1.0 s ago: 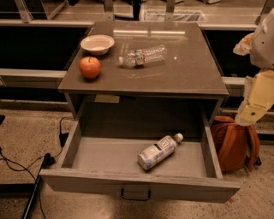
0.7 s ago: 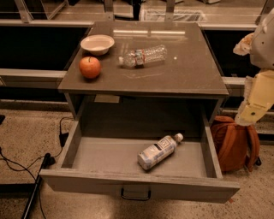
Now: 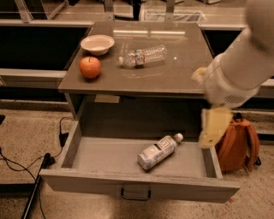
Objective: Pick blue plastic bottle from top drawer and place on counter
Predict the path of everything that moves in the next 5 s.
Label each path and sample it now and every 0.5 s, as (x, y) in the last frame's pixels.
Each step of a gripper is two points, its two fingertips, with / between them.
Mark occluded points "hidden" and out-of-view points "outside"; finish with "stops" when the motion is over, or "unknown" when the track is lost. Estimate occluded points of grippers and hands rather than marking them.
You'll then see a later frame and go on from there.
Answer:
blue-labelled plastic bottle: (159, 152) (159, 152) (159, 152) (159, 152) (159, 152) (158, 156) (157, 145) (157, 125) (157, 106) (168, 89) (175, 73)
robot gripper with yellow fingers: (204, 145)/(194, 77) (194, 154)/(182, 91) (183, 162)/(170, 104) (181, 163)/(161, 117) (181, 161)/(159, 129) (174, 162)/(159, 141) (172, 150)/(160, 132) (172, 133)/(161, 114) (173, 115)/(162, 96) (179, 100)/(174, 81) (183, 86)/(182, 68)

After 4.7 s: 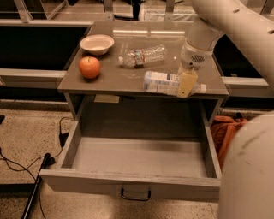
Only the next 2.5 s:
blue-labelled plastic bottle: (172, 85) (176, 67) (175, 62) (171, 67) (165, 71) (165, 73)
robot gripper with yellow fingers: (182, 97)/(179, 77) (184, 80)/(184, 64) (183, 77)/(183, 60) (178, 80)/(179, 63) (176, 88)/(175, 59) (184, 90)/(183, 56)

